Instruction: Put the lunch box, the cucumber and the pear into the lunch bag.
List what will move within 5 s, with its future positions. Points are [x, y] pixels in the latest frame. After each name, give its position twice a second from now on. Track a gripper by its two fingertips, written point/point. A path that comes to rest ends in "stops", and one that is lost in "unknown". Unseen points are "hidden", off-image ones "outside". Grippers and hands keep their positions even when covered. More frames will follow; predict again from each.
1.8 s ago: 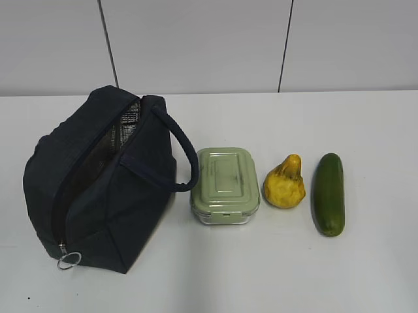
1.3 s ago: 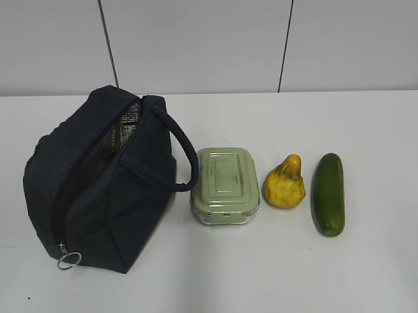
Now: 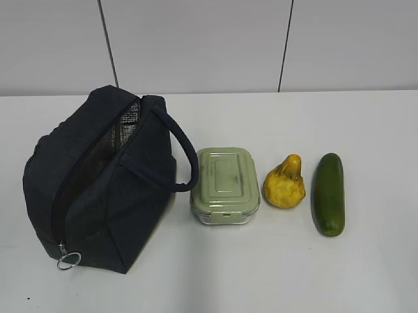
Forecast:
green cucumber: [329, 194] [329, 194] [329, 194] [329, 194] [329, 194] [329, 194] [329, 194] [329, 194] [332, 196] [339, 186] [225, 129]
robot's left gripper: outside outside [39, 106]/[54, 107] [23, 110]/[35, 108] [14, 158]/[27, 158] [31, 166]/[44, 165] [44, 166]/[44, 166] [44, 164]/[45, 164] [45, 163]/[45, 163] [47, 161]/[47, 161] [47, 160]/[47, 160]
robot's right gripper: outside outside/[286, 90] outside [391, 204]/outside [368, 165]/[402, 163] [362, 167]/[395, 166] [354, 157]/[386, 158] [327, 164]/[363, 171] [317, 180]/[350, 186] [323, 190]/[346, 193] [269, 81]/[289, 87]

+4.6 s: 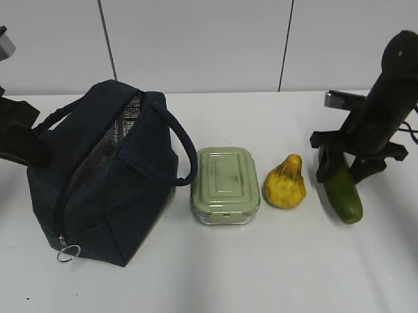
dark blue lunch bag: [104, 174] [108, 175] [112, 176] [113, 177] [115, 176] [112, 174] stops
green cucumber: [340, 184] [210, 121] [104, 83] [102, 104] [131, 132] [126, 161] [106, 176] stops
yellow pear: [285, 184] [285, 184] [285, 184] [285, 184] [285, 184] [285, 184] [285, 184] [285, 184] [285, 184] [288, 180] [228, 121]
robot's left gripper: [47, 161]/[47, 161] [47, 160]/[47, 160] [67, 163]/[67, 163] [68, 161]/[68, 161] [65, 158]/[65, 158] stops
robot's right gripper: [323, 184]/[346, 187] [246, 72]/[266, 80] [88, 62]/[115, 73] [88, 98]/[112, 105] [119, 135]/[142, 134] [122, 94]/[157, 97] [237, 100]/[269, 94] [266, 141]/[295, 131] [282, 159]/[310, 151] [285, 168]/[298, 165] [267, 100]/[273, 99]

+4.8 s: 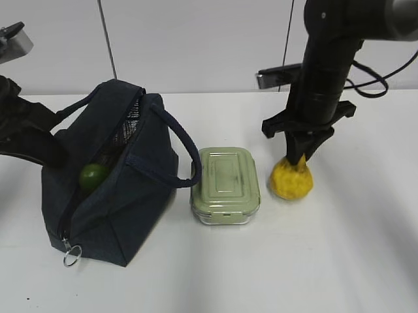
green cucumber: [105, 177] [105, 177] [98, 184] [94, 189] hidden hidden hidden hidden hidden hidden hidden
yellow pear: [291, 176] [165, 67] hidden hidden hidden hidden hidden hidden hidden hidden hidden
lunch box with green lid: [225, 186] [225, 186] [225, 186] [225, 186] [225, 186] [225, 186] [225, 186] [225, 186] [224, 186] [228, 148] [182, 88]
robot's right gripper: [293, 161]/[299, 159] [176, 46]/[182, 47] [135, 110]/[141, 110] [117, 101]/[147, 97] [104, 144]/[134, 133] [216, 121]/[243, 119] [249, 161]/[267, 170] [243, 163]/[260, 171] [231, 177]/[247, 186] [245, 161]/[256, 166] [215, 49]/[228, 58]

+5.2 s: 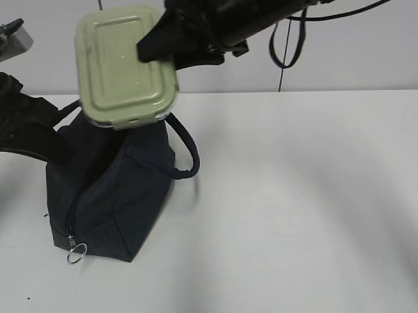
dark blue lunch bag: [111, 173] [111, 172] [111, 171] [112, 171] [113, 172] [114, 173] [119, 172] [149, 167] [206, 169] [207, 173] [207, 175]
yellow pear: hidden hidden hidden hidden hidden hidden hidden [163, 144] [212, 149] stops
lunch box with green lid: [126, 67] [123, 110] [120, 153] [121, 177] [125, 176] [129, 175] [135, 174] [156, 168] [207, 170] [207, 172] [208, 173]
robot's left gripper: [66, 157]/[66, 157] [66, 145]/[67, 145] [73, 137]/[73, 137] [70, 142]/[70, 142] [70, 142]/[70, 142] [69, 143]/[69, 143] [68, 144]/[68, 144] [112, 159]/[112, 159] [169, 152]/[169, 152] [158, 155]/[174, 156] [123, 102]/[141, 106]
robot's right gripper: [153, 49]/[171, 58] [150, 92]/[168, 96] [151, 139]/[170, 138] [103, 127]/[132, 126] [148, 117]/[177, 110] [177, 135]/[203, 127] [181, 159]/[184, 158] [190, 116]/[190, 115] [240, 120]/[240, 120] [228, 121]/[255, 117] [263, 97]/[295, 89]

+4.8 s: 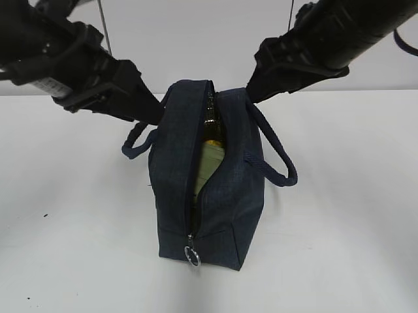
robot's left gripper: [141, 116]/[159, 118] [94, 127]/[113, 135] [84, 166]/[102, 174] stops
robot's right gripper: [251, 97]/[282, 89] [280, 150]/[308, 132] [280, 199]/[306, 178] [277, 212]/[298, 188] [275, 268]/[298, 232] [219, 296]/[239, 264] [189, 284]/[210, 257] [186, 283]/[204, 263] [176, 278]/[192, 260] [179, 274]/[191, 261] [182, 270]/[195, 258]

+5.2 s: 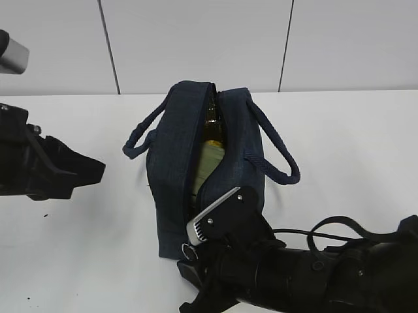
robot's left gripper: [87, 167]/[100, 173] [87, 167]/[100, 173] [87, 167]/[100, 173] [87, 167]/[100, 173] [88, 166]/[102, 172] [90, 166]/[104, 171] [126, 174]/[138, 189] [150, 193]/[163, 211] [160, 198]/[173, 210] [175, 210]/[175, 211] [178, 215]/[178, 215]
robot's right gripper: [183, 269]/[196, 257] [184, 267]/[197, 256] [189, 260]/[193, 257] [194, 260]/[194, 260] [214, 262]/[215, 262] [211, 219]/[211, 219] [206, 178]/[206, 177] [202, 158]/[202, 158] [201, 156]/[201, 156] [196, 162]/[197, 162] [204, 102]/[204, 102]

